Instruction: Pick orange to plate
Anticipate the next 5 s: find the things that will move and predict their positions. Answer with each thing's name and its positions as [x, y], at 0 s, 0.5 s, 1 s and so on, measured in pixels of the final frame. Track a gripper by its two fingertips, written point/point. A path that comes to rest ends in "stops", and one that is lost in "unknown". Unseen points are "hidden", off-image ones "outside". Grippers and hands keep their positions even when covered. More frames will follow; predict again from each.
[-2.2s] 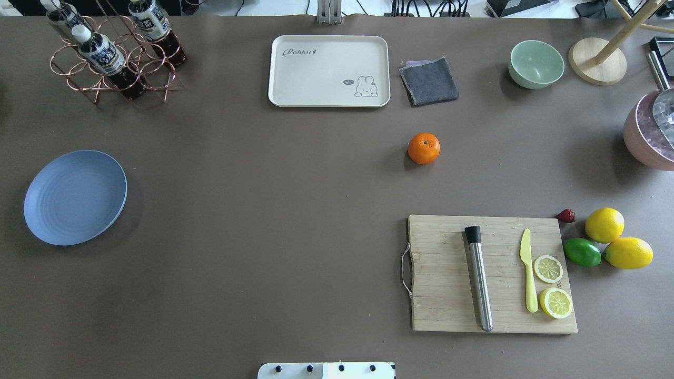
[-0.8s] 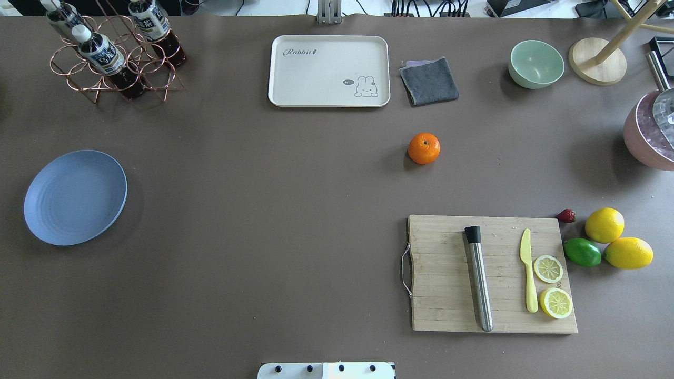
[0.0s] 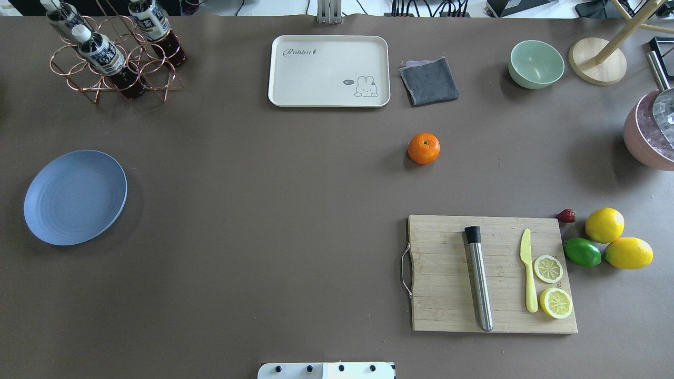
blue plate: [76, 198] [76, 198] [76, 198] [76, 198] [76, 198] [76, 198] [78, 198] [80, 199] [139, 202] [227, 205] [314, 209]
robot's left gripper: outside outside outside outside outside/[2, 180] [8, 191]/[41, 194] [23, 197]/[46, 200] [39, 196]/[42, 197] [88, 189]/[89, 189] [186, 195]/[187, 194] [263, 219]/[265, 219]
robot's right gripper: outside outside outside outside outside outside outside outside [635, 161]/[669, 149] [532, 151]/[567, 142] [458, 155]/[497, 148]

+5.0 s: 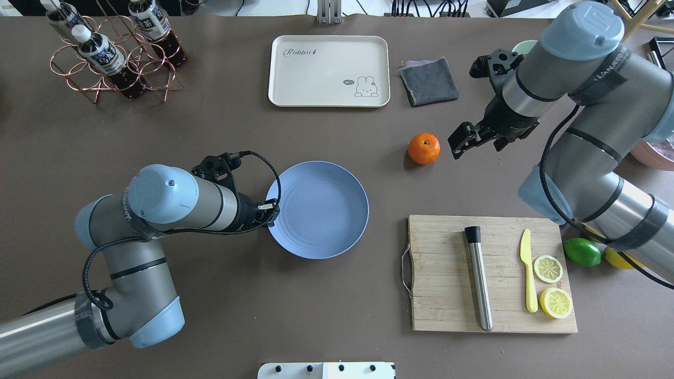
blue plate: [317, 210] [331, 220] stops
orange: [423, 148] [423, 148] [423, 148] [423, 148] [423, 148] [408, 155] [369, 173] [345, 198] [330, 222] stops
robot's left gripper: [265, 220]/[266, 219] [284, 232]/[285, 231] [277, 233]/[288, 229] [263, 236]/[298, 223] [263, 236]/[298, 223] [256, 222]/[291, 208] [192, 192]/[230, 184] [160, 172]/[197, 164] [154, 168]/[191, 160] [129, 150]/[168, 143] [11, 105]/[56, 110]
robot's right gripper: [457, 155]/[495, 148] [431, 151]/[469, 146] [419, 149]/[456, 145] [407, 146]/[443, 141] [408, 150]/[442, 145] [394, 151]/[423, 148] [338, 180]/[369, 181] [312, 218]/[343, 218] [315, 222]/[346, 222] [328, 201]/[368, 202] [454, 137]/[495, 132]

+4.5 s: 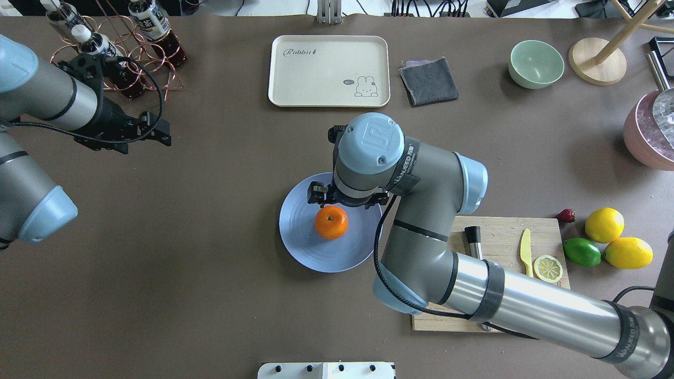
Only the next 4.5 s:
robot's left gripper: [132, 152]/[171, 145] [19, 106]/[64, 110] outside outside outside outside outside outside outside outside
robot's right gripper: [325, 204]/[365, 204] [445, 139]/[487, 135] [614, 131]/[652, 119] outside outside outside outside stops

